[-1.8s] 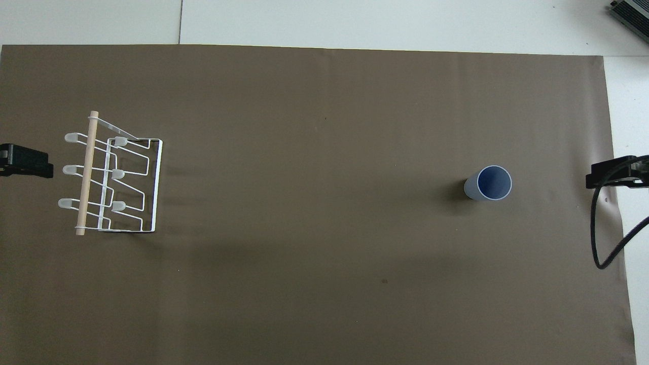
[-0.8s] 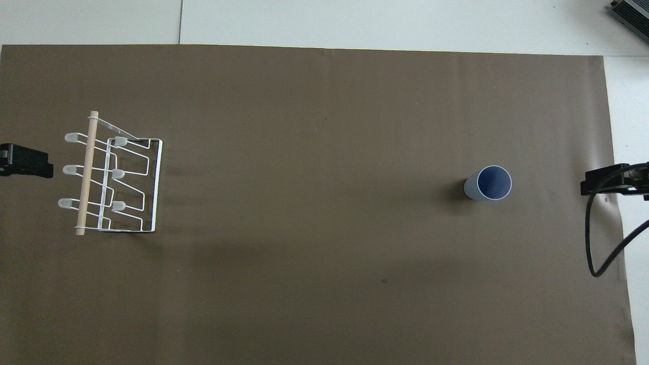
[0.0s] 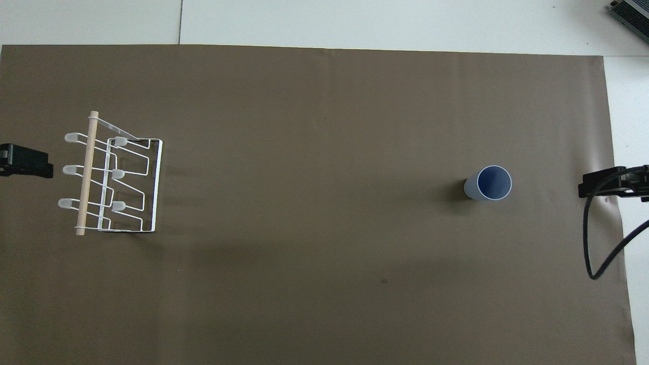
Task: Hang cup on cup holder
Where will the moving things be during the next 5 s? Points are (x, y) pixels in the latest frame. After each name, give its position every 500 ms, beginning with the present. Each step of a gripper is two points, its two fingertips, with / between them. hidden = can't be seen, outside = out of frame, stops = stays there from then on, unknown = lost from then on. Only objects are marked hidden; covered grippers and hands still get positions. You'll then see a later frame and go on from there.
blue plastic cup: (489, 184) (489, 184) (489, 184) (489, 184) (489, 184) (488, 181) (478, 170) (457, 157) (418, 160) (370, 149) (328, 139)
robot's left gripper: (45, 170)/outside (45, 170)/outside (45, 170)/outside (45, 170)/outside (45, 170)/outside (45, 170)/outside (45, 170)/outside (46, 170)/outside (58, 177)/outside (69, 185)/(13, 189) (133, 169)/(99, 196)
robot's right gripper: (642, 195)/(583, 191) (599, 181)/(550, 183) (551, 167)/(511, 170) (530, 176)/(494, 183) (517, 178)/(491, 183) (503, 181)/(502, 181) (501, 164)/(499, 164) (476, 159)/(475, 158) (438, 165)/(437, 164) (384, 155)/(384, 154) (348, 150)/(347, 149)

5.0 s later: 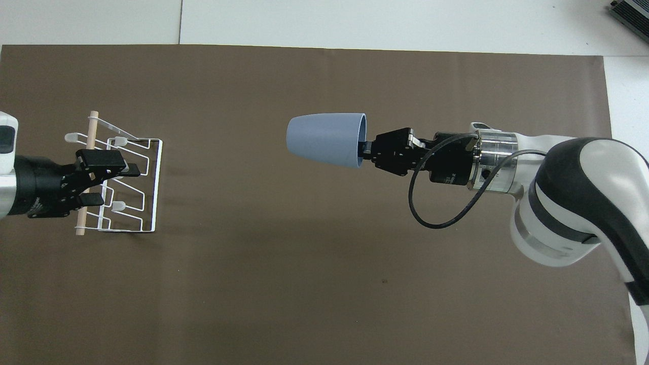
blue plastic cup: (328, 139) (310, 144) (303, 148) (301, 151) (300, 151) (300, 151) (300, 153) (283, 158) (231, 156) (144, 136) (101, 112)
robot's left gripper: (133, 169)/(99, 196) (203, 142)/(189, 188) (245, 126)/(251, 180) (261, 116)/(272, 168) (275, 118)/(287, 168) (281, 124)/(289, 161) (280, 123)/(288, 160) (282, 128)/(287, 165) (219, 119)/(207, 149) (141, 102)/(115, 125) (83, 66)/(53, 88)
robot's right gripper: (347, 150)/(347, 149) (330, 153)/(330, 152) (322, 160)/(321, 159) (320, 162)/(320, 161) (320, 162)/(319, 161) (320, 162)/(320, 161) (319, 161)/(318, 160) (330, 166)/(325, 148) (373, 163)/(357, 150) (440, 157)/(408, 148) (512, 158)/(468, 157)

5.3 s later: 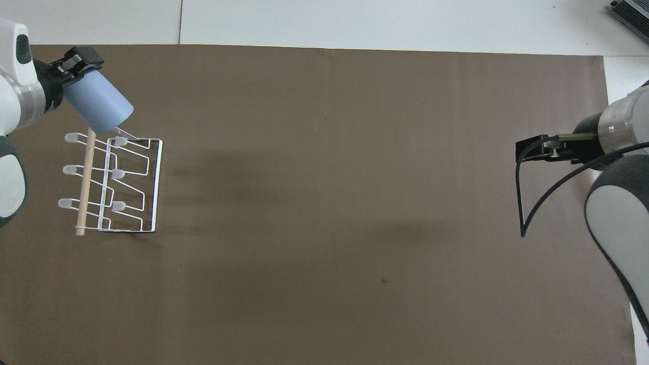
blue plastic cup: (97, 100) (117, 111) (109, 119) (107, 123) (106, 125) (106, 126) (118, 136) (131, 147) (132, 148) (136, 152) (135, 153)
robot's left gripper: (93, 61)/(64, 82) (115, 75)/(86, 91) (108, 83)/(79, 98) (105, 88)/(77, 102) (104, 91)/(76, 105) (103, 91)/(75, 105) (106, 89)/(68, 108) (104, 90)/(64, 109) (92, 108)/(46, 127) (79, 129)/(25, 143) (78, 154)/(19, 162)
robot's right gripper: (570, 158)/(519, 156) (644, 169)/(585, 162) (632, 181)/(574, 175) (631, 184)/(574, 178) (631, 184)/(574, 178) (634, 185)/(577, 178) (634, 185)/(577, 178) (634, 185)/(577, 178) (635, 185)/(577, 178) (640, 184)/(582, 177) outside/(590, 169)

